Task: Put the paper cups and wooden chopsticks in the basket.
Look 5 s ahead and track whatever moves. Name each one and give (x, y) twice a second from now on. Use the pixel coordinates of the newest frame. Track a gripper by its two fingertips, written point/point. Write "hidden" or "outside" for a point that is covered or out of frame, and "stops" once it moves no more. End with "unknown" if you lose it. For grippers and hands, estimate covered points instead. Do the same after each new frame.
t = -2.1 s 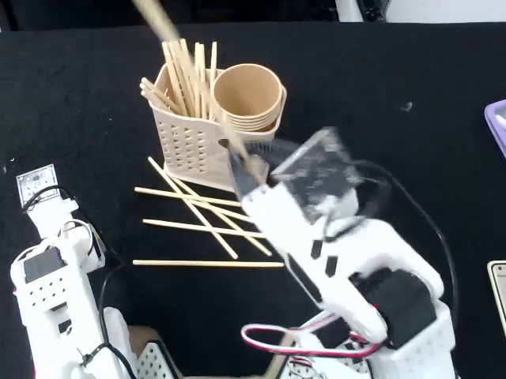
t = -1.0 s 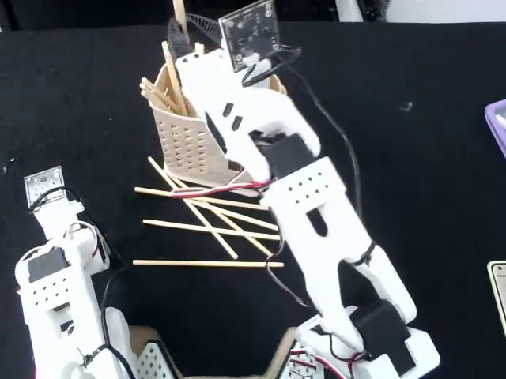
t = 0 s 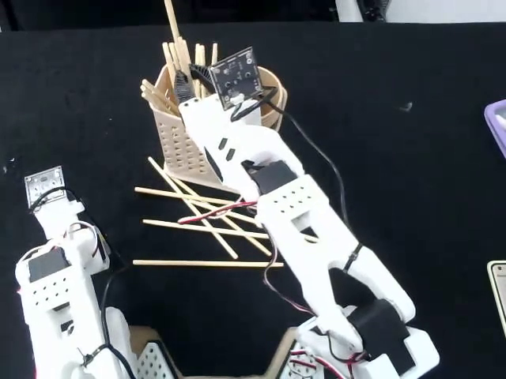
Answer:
wooden chopstick: (186, 74) (185, 98) (185, 117) (185, 117) (185, 117) (185, 118) (183, 121) stops
wooden chopstick: (195, 99) (198, 102) (200, 104) (200, 104) (200, 104) (200, 105) (197, 108) (194, 110) stops
wooden chopstick: (204, 199) (204, 199) (204, 199) (204, 199) (204, 199) (202, 204) (196, 211) (192, 211) stops
wooden chopstick: (192, 208) (192, 208) (192, 208) (192, 208) (191, 206) (187, 209) (143, 243) (63, 302) stops
wooden chopstick: (217, 212) (217, 212) (217, 212) (217, 212) (218, 211) (209, 216) (191, 230) (179, 248) (185, 253) (184, 251) (183, 238)
wooden chopstick: (251, 220) (251, 220) (251, 220) (251, 220) (250, 225) (236, 245) (223, 259) (219, 257) (206, 260) (233, 259) (226, 252)
wooden chopstick: (214, 230) (214, 230) (214, 230) (214, 230) (214, 230) (209, 240) (205, 251) (212, 257) (217, 264) (200, 260) (203, 250)
wooden chopstick: (208, 264) (208, 264) (208, 264) (208, 264) (208, 264) (206, 273) (204, 286) stops
left gripper: (92, 248)/(85, 246) (92, 247)/(84, 245) (90, 247)/(82, 244) (87, 248)/(79, 245) (84, 249)/(76, 247) (77, 254)/(69, 253) stops
right gripper: (179, 72)/(191, 65) (196, 102)/(212, 92) (212, 140)/(231, 127) (221, 211)/(241, 192) (219, 237)/(235, 215) (208, 242)/(217, 228) (198, 255)/(204, 246) (202, 259)/(207, 250) (211, 268)/(217, 258) (208, 265)/(215, 253) (211, 254)/(216, 244)

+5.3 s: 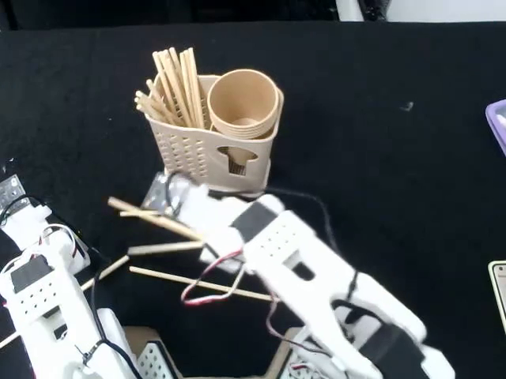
wooden chopstick: (182, 230) (194, 162) (181, 187) (189, 224) (203, 246) (207, 249) (206, 249) (205, 251) (200, 248) (187, 197) (169, 119)
wooden chopstick: (221, 248) (231, 186) (218, 209) (226, 244) (242, 269) (247, 275) (247, 275) (247, 275) (249, 274) (235, 229) (206, 154)
wooden chopstick: (206, 244) (221, 190) (209, 212) (211, 242) (210, 260) (206, 272) (206, 275) (206, 275) (204, 277) stops
right gripper: (212, 248)/(217, 239) (230, 194)/(236, 186) (222, 217)/(228, 209) (225, 248)/(231, 240) (225, 264)/(233, 249) (220, 260)/(233, 241) (215, 260)/(229, 240) (204, 260)/(215, 244) (202, 256)/(208, 246) (195, 210)/(201, 202) (177, 133)/(187, 125)

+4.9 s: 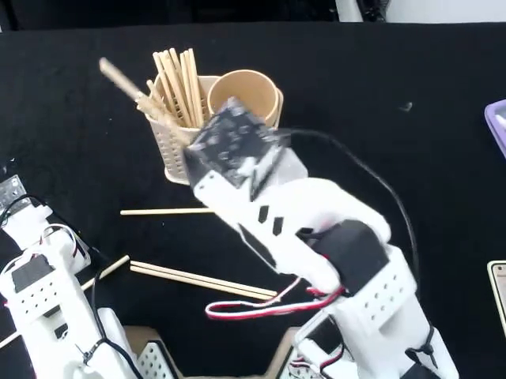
wooden chopstick: (172, 130) (154, 74) (156, 74) (170, 104) (176, 109) (182, 115) stops
wooden chopstick: (213, 168) (175, 99) (172, 86) (188, 105) (194, 106) (200, 107) stops
wooden chopstick: (204, 279) (204, 279) (204, 279) (204, 279) (204, 279) (204, 279) (205, 278) (206, 278) (201, 200) (149, 81) (153, 66)
wooden chopstick: (205, 284) (205, 284) (205, 284) (205, 284) (205, 284) (205, 284) (205, 284) (206, 283) (200, 205) (145, 86) (149, 68)
right gripper: (186, 150)/(195, 142) (143, 65)/(156, 56) (136, 53)/(154, 40) (156, 99)/(178, 80) (183, 185)/(200, 165) (210, 271)/(222, 251) (210, 286)/(218, 271) (205, 284)/(209, 276) (200, 210)/(207, 200) (142, 93)/(157, 81) (140, 66)/(154, 57)

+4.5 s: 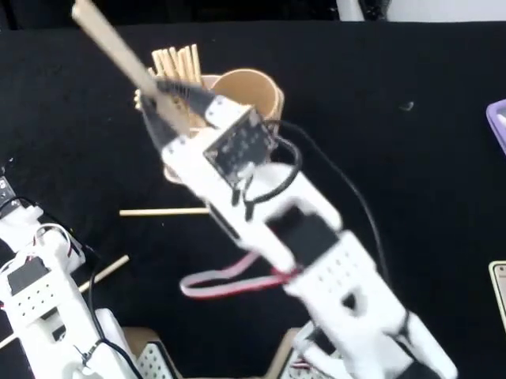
wooden chopstick: (63, 302) (63, 302) (63, 302) (63, 302) (63, 302) (63, 302) (63, 303) (63, 304) (109, 264) (148, 258) (153, 261)
wooden chopstick: (149, 81) (153, 66) (176, 93) (188, 110) stops
wooden chopstick: (145, 86) (149, 68) (181, 92) (206, 110) (211, 111) stops
left gripper: (70, 256)/(62, 256) (70, 256)/(62, 256) (70, 256)/(62, 256) (73, 254)/(64, 253) (87, 276)/(69, 263) (89, 293)/(71, 277) (79, 296)/(69, 286) (70, 300)/(67, 295) (111, 267)/(109, 261) (154, 262)/(147, 251) (149, 258)/(133, 245)
right gripper: (142, 93)/(157, 81) (140, 66)/(154, 57) (156, 71)/(178, 61) (201, 139)/(224, 125) (257, 219)/(274, 206) (284, 245)/(297, 235) (294, 246)/(306, 238) (304, 246)/(314, 241) (326, 244)/(336, 242) (341, 245)/(350, 244) (341, 245)/(350, 244)

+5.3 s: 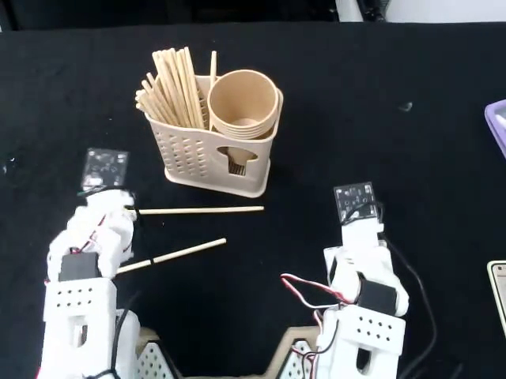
left gripper: (117, 244)/(100, 241) (129, 221)/(110, 219) (140, 213)/(120, 212) (147, 215)/(129, 212) (146, 220)/(130, 218) (144, 220)/(130, 218) (144, 217)/(130, 215) (144, 214)/(131, 213) (147, 221)/(134, 219) (145, 226)/(133, 224) (138, 214)/(126, 213)

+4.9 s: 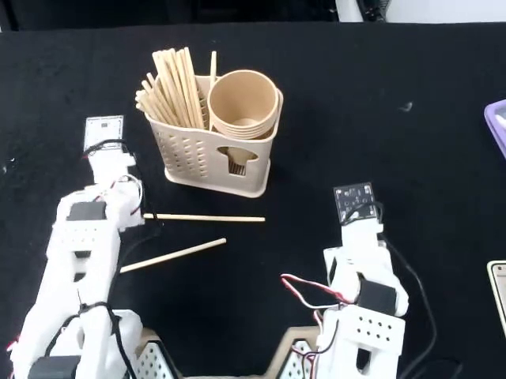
wooden chopstick: (193, 218) (194, 220) (194, 223) (195, 227) (194, 234) (193, 237) (192, 236) (191, 233) (191, 233) (187, 237) (195, 245)
left gripper: (137, 212)/(124, 211) (143, 220)/(130, 219) (145, 223)/(133, 222) (147, 227)/(135, 225) (147, 239)/(134, 236) (148, 253)/(130, 242) (149, 262)/(130, 243) (148, 266)/(133, 244) (147, 266)/(133, 245) (142, 262)/(137, 252) (145, 264)/(142, 257)

